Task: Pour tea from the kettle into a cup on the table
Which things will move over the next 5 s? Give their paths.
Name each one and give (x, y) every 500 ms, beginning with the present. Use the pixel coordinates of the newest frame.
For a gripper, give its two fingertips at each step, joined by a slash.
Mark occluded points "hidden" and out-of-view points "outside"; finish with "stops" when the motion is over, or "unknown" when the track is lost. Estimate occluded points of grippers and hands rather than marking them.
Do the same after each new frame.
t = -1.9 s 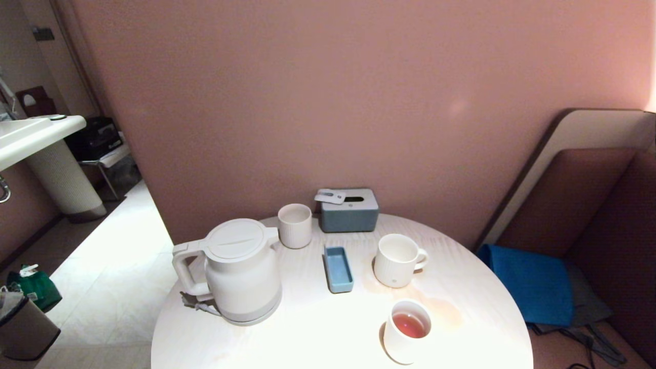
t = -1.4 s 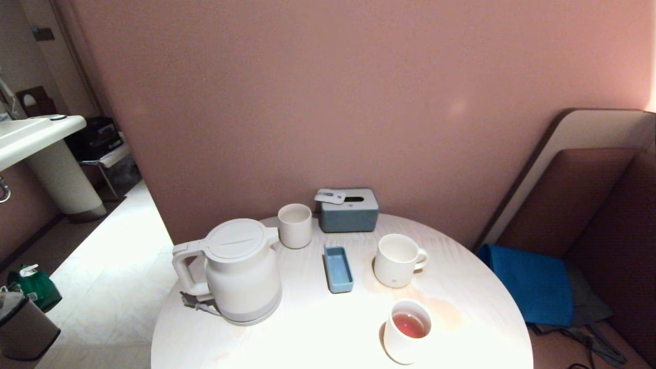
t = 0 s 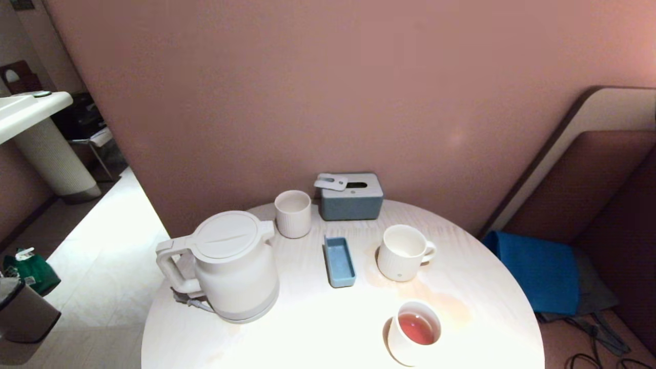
robot's left gripper: outside outside outside outside (67, 191)/(70, 191) (121, 256)/(123, 256) (125, 277)/(128, 276) (152, 266)/(155, 266) (149, 264)/(168, 261) (139, 265)/(181, 259) (142, 261)/(191, 255)

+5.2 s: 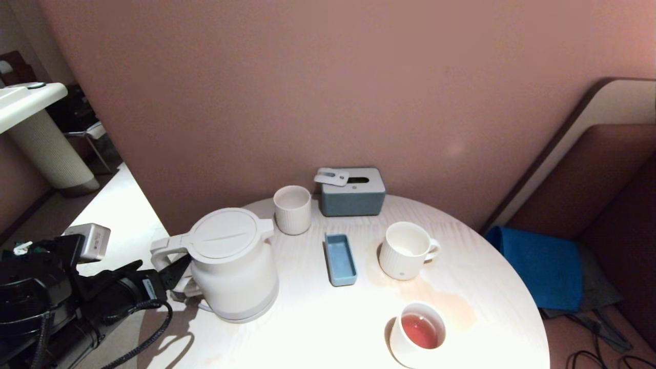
robot's left gripper: (144, 254)/(193, 248) (144, 261)/(194, 256) (136, 252)/(189, 246) (139, 266)/(192, 261) (139, 258)/(192, 253) (141, 249)/(194, 243) (143, 245)/(194, 239) (143, 241)/(194, 235) (156, 239)/(181, 236) (163, 237)/(173, 236) (168, 225)/(177, 224)

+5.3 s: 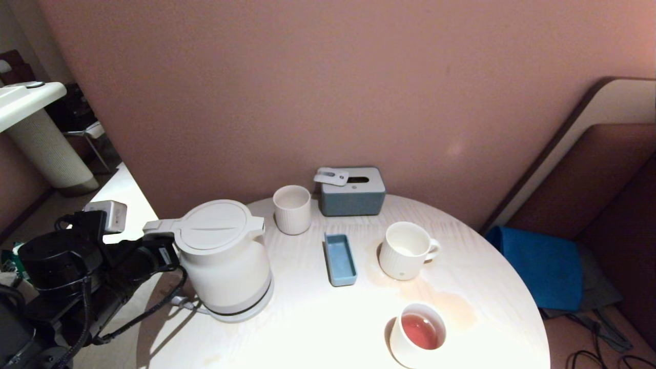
white electric kettle: (221, 256) (227, 232) (240, 207) (275, 184) (303, 176) (331, 168) (351, 172) (357, 179) (359, 184) (360, 187) (362, 190)
robot's left gripper: (166, 219)/(175, 218) (164, 204)/(174, 203) (181, 161)/(192, 160) (219, 130)/(230, 131) (254, 120)/(265, 121) (286, 106)/(297, 108) (313, 110)/(323, 112) (323, 119)/(333, 122) (322, 121)/(332, 125) (329, 123)/(338, 127) (336, 123)/(345, 128)

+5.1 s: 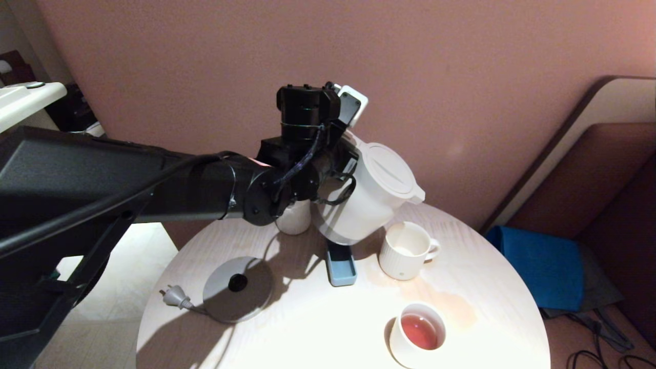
robot's left gripper: (337, 123)/(346, 128) (341, 112)/(350, 118) (341, 121)/(349, 127) (341, 125)/(348, 132) (343, 121)/(349, 129) (351, 119)/(357, 126) (358, 124)/(364, 133) (361, 123)/(366, 132) stops

